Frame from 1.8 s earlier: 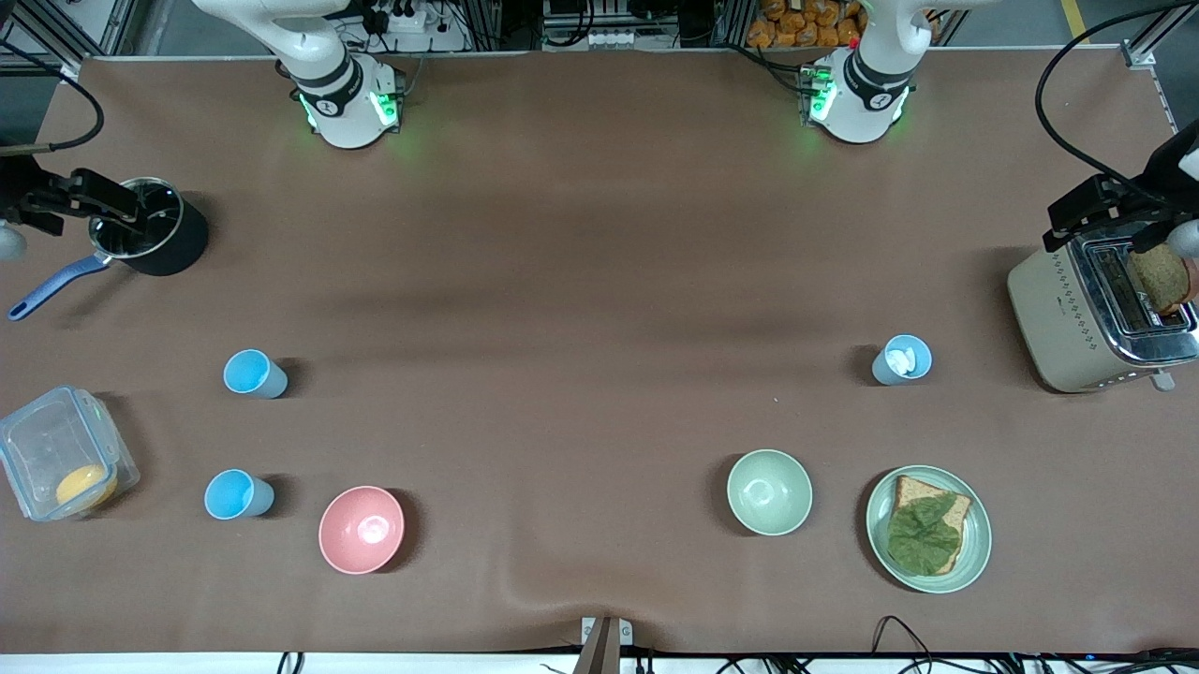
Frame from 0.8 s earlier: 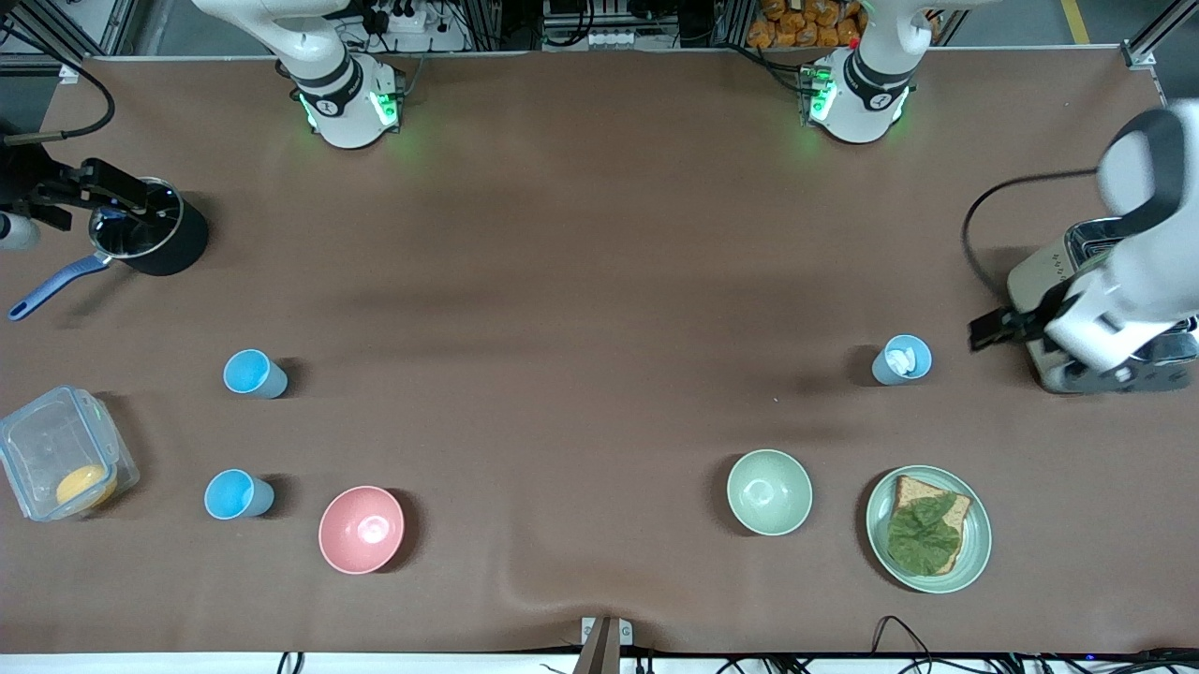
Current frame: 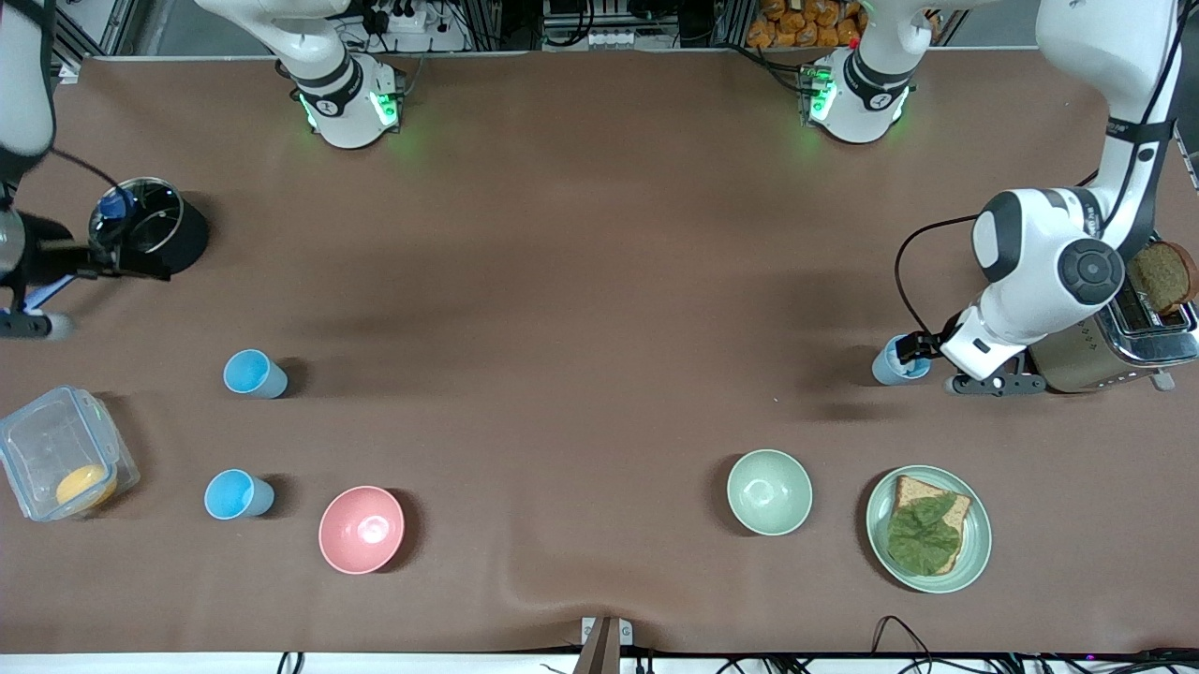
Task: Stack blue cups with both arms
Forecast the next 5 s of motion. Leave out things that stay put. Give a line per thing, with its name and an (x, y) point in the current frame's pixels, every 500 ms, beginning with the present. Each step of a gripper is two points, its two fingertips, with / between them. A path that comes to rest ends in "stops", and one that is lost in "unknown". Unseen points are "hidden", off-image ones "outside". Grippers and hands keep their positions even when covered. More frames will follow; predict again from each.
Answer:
light blue cup with white contents: (903, 359) (903, 359) (879, 360) (788, 349) (668, 322) (613, 315) stops
empty blue cup: (255, 374) (255, 374) (255, 374) (255, 374) (255, 374) (258, 374) (251, 364) (304, 347) (419, 323) (540, 297) (598, 292)
robot's left gripper: (905, 360)/(957, 360) (903, 359)/(940, 359) (912, 364)/(913, 364) (806, 356)/(808, 356) (676, 314)/(678, 314) (630, 310)/(632, 309) (609, 319)/(630, 312) (640, 333)/(690, 311) (783, 339)/(842, 317) (908, 316)/(980, 303) (958, 302)/(1029, 290)
robot's right gripper: (98, 272)/(165, 273) (108, 320)/(170, 317) (137, 359)/(190, 360) (179, 373)/(226, 376) (204, 374)/(242, 376) (236, 372)/(240, 372) (232, 360)/(233, 360) (283, 345)/(284, 345) (413, 315)/(415, 315) (552, 280)/(553, 281) (587, 279)/(589, 281)

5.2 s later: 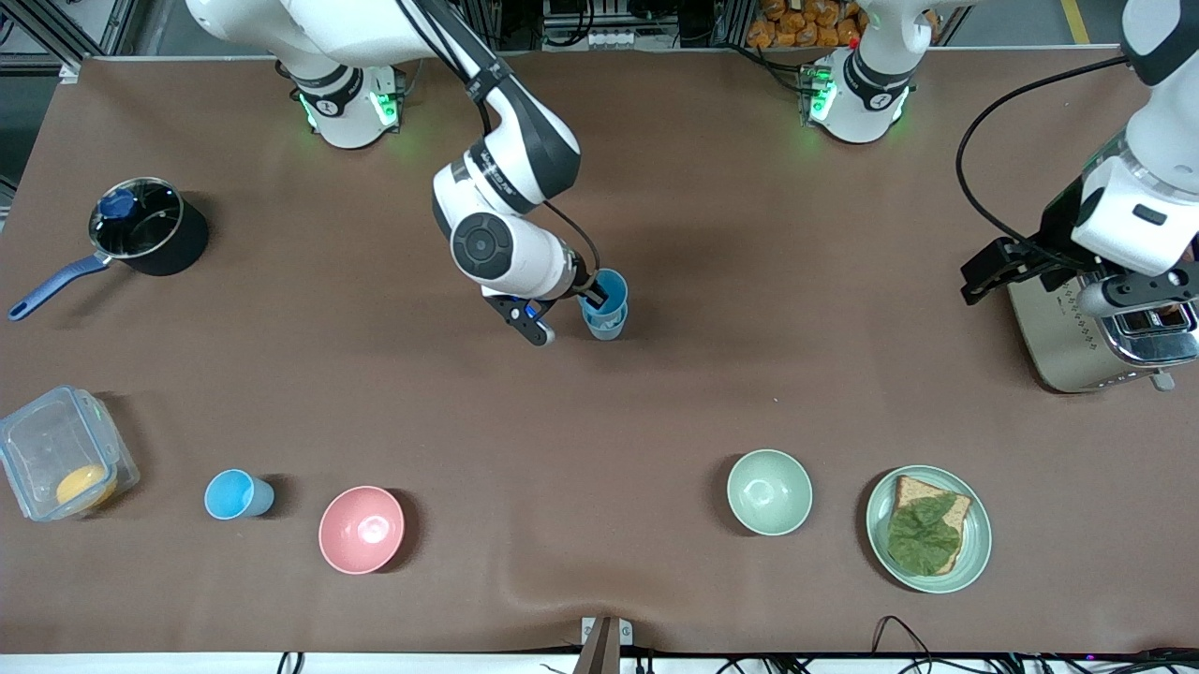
robot's left gripper: (971, 297)/(1042, 284) (1011, 275)/(1088, 266) (974, 269)/(1051, 266) (936, 254)/(1014, 255) (944, 252)/(1023, 252) (959, 257)/(1038, 255) (1008, 246)/(1088, 240) (1012, 245)/(1092, 239) (1018, 205)/(1102, 199) (1013, 200)/(1097, 196) (989, 189)/(1074, 188)
robot's right gripper: (591, 282)/(593, 284) (593, 284)/(594, 285) (584, 276)/(604, 294) (523, 281)/(567, 311) (341, 302)/(394, 317) (149, 282)/(214, 280) (46, 239)/(114, 237) (37, 226)/(107, 228) (44, 224)/(113, 229) (46, 225)/(119, 229) (36, 224)/(112, 227)

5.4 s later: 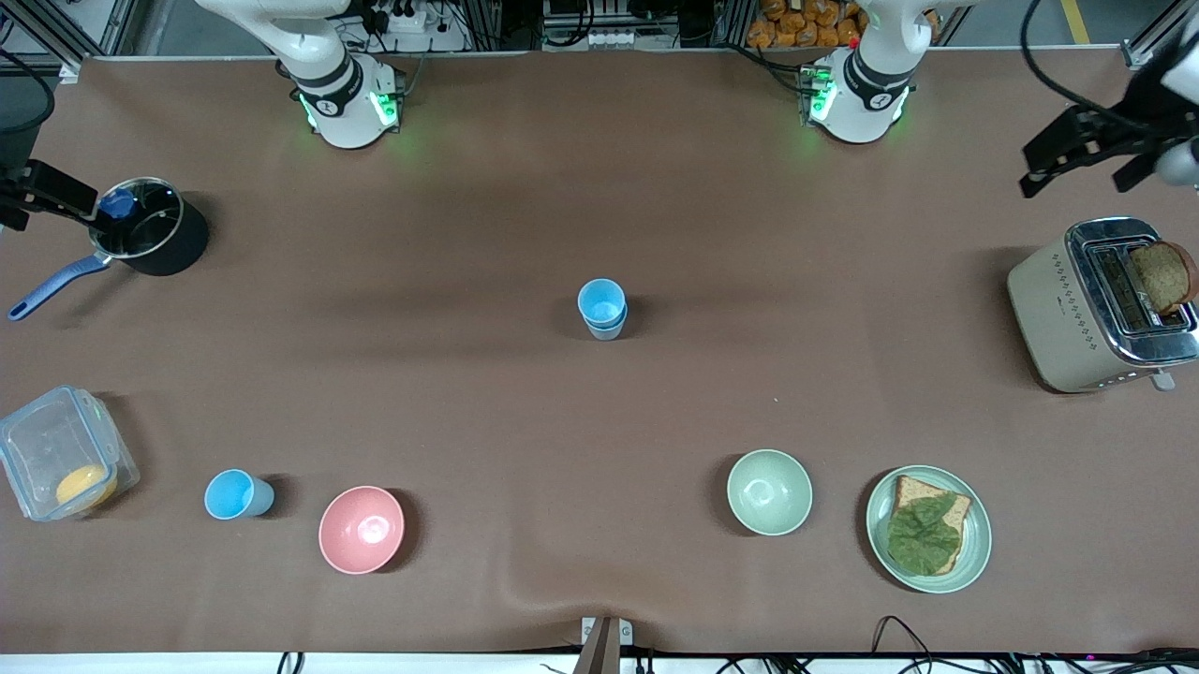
robot's left gripper: (1025, 192)/(1110, 186) (1029, 203)/(1111, 199) (1029, 234)/(1107, 229) (1016, 240)/(1095, 236) (1019, 240)/(1098, 236) (1014, 234)/(1092, 230) (1006, 233)/(1083, 230) (1005, 233)/(1082, 229) (1008, 230)/(1086, 227) (1006, 230)/(1084, 226) (1021, 226)/(1100, 222)
robot's right gripper: (28, 223)/(106, 226) (31, 223)/(110, 229) (41, 226)/(119, 235) (47, 227)/(123, 236) (48, 227)/(125, 237) (51, 227)/(128, 237) stops

